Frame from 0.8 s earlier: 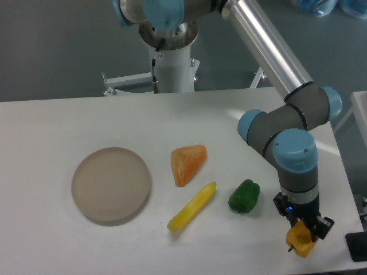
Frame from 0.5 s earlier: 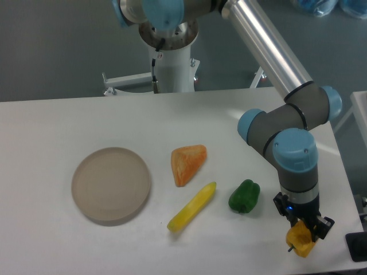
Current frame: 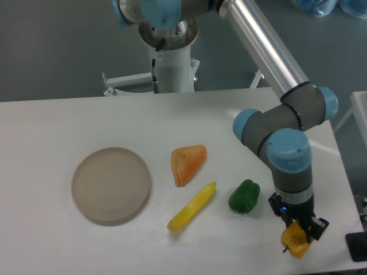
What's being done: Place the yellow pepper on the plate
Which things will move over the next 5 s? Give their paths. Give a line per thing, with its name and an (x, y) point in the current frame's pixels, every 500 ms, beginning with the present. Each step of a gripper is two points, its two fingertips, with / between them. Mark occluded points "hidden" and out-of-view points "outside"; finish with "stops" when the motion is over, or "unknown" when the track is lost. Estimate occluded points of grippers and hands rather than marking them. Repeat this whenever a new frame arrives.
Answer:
yellow pepper: (296, 239) (270, 212) (244, 185) (193, 168) (153, 175) (122, 179) (118, 178) stops
gripper: (308, 241)/(295, 232) (302, 223)/(288, 215) (271, 173)/(258, 166) (201, 168)/(188, 163) (143, 172)/(131, 169) (130, 177)/(118, 174) (127, 176)/(116, 173) (125, 177)/(114, 174) (132, 179)/(106, 170) (134, 177)/(105, 168) (203, 168)/(172, 161)

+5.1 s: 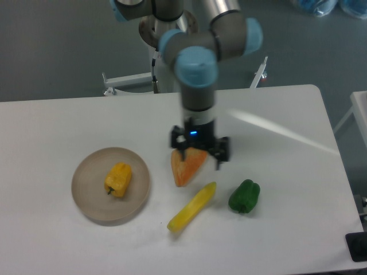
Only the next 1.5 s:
gripper: (221, 167)/(189, 159) (271, 159)/(239, 148) (276, 161)/(244, 149) (277, 161)/(245, 150)

